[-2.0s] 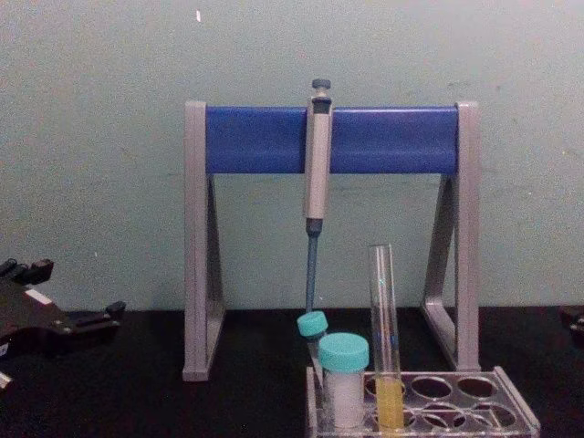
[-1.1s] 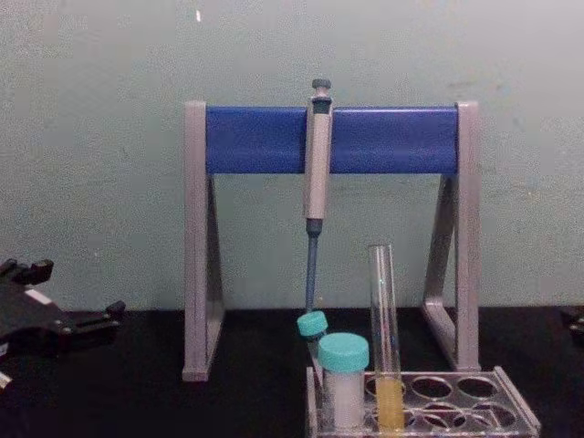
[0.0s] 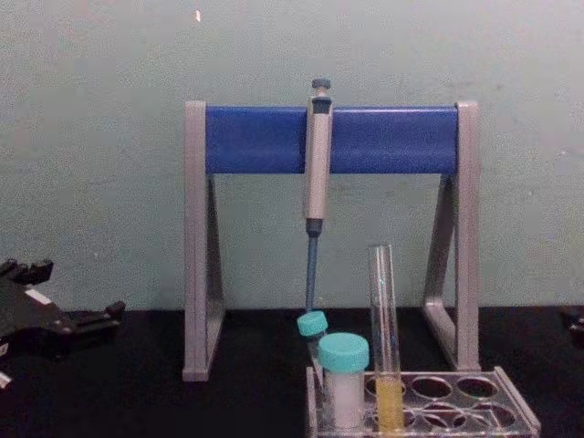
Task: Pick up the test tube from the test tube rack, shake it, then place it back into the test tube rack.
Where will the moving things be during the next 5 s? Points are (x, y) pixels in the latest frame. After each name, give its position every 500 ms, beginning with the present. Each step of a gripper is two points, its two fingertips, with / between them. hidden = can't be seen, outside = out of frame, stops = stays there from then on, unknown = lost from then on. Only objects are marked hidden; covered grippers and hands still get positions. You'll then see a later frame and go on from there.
robot's right gripper: (568, 313)/outside (569, 318)/outside (545, 330)/outside (460, 320)/(525, 286) (388, 310)/(449, 286) (360, 322)/(420, 297) (355, 322)/(414, 297) (354, 320)/(413, 294) (363, 315)/(403, 298) (379, 309)/(394, 303) (379, 309)/(394, 303)

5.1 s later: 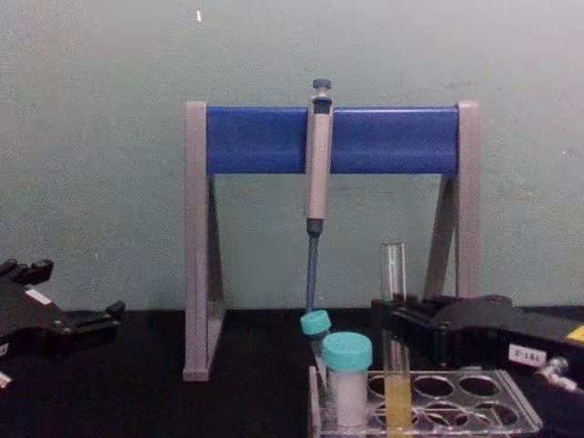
glass test tube with yellow liquid: (396, 356) (394, 355) (397, 332) (407, 283) (418, 246) (423, 231) (447, 229) (442, 234) (408, 240) (422, 207) (450, 215)
robot's right gripper: (379, 309)/(393, 303) (375, 310)/(390, 303) (381, 287)/(396, 280) (394, 226)/(410, 220) (406, 190)/(421, 185) (410, 180)/(426, 176) (429, 174)/(444, 170) (452, 195)/(467, 188) (393, 181)/(408, 176) (411, 156)/(427, 152) (442, 166)/(458, 160)

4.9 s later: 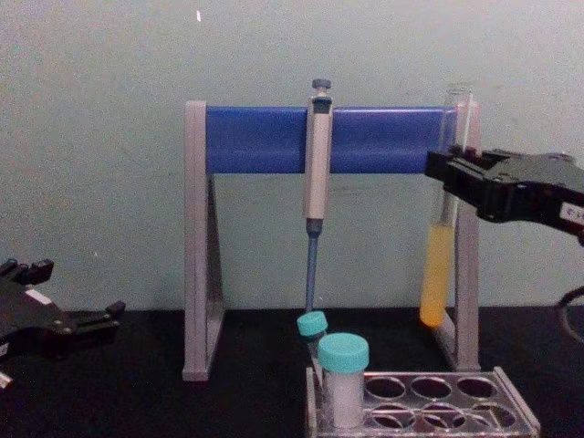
glass test tube with yellow liquid: (445, 206) (468, 252) (416, 235) (426, 208) (448, 214) (469, 228) (457, 227) (422, 216) (431, 210) (435, 211) (436, 217)
robot's right gripper: (435, 160)/(451, 155) (449, 200)/(464, 192) (396, 185)/(411, 180) (416, 153)/(432, 150) (426, 155)/(442, 152) (448, 161)/(464, 157) (445, 203)/(460, 197) (402, 165)/(417, 162) (423, 160)/(439, 156) stops

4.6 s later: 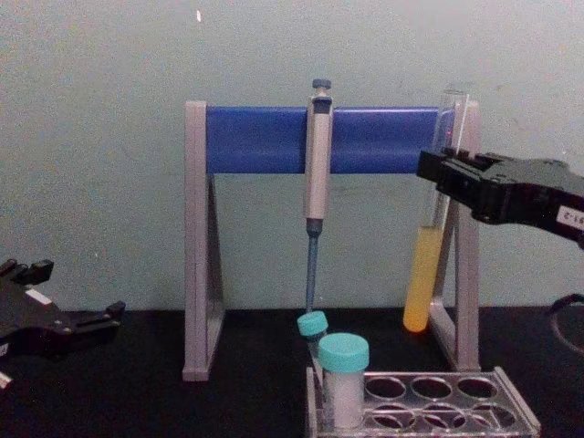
glass test tube with yellow liquid: (436, 211) (436, 218) (430, 234) (418, 262) (408, 286) (408, 298) (403, 317) (398, 336) (394, 350) (391, 358) (392, 360)
robot's right gripper: (426, 160)/(442, 156) (426, 164)/(441, 159) (419, 180)/(433, 174) (402, 210)/(415, 203) (394, 231)/(407, 223) (396, 243)/(409, 235) (388, 265)/(401, 257) (383, 285)/(396, 276) (379, 303)/(392, 294) (377, 313)/(390, 304) (377, 317)/(390, 309)

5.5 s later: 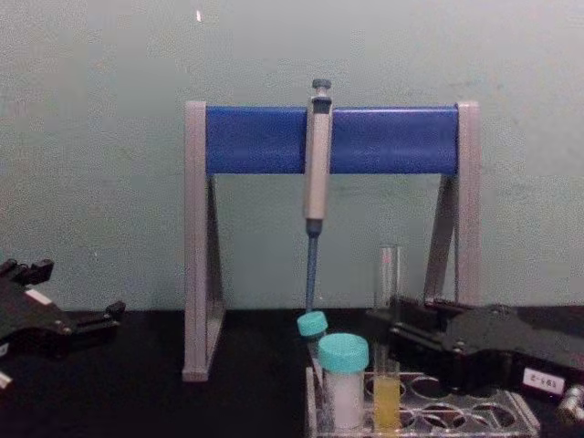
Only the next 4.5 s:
robot's right gripper: (372, 320)/(393, 307) (357, 329)/(404, 298) (354, 331)/(408, 296) (373, 271)/(429, 239) (470, 180)/(545, 155) (526, 287)/outside (531, 367)/outside stops

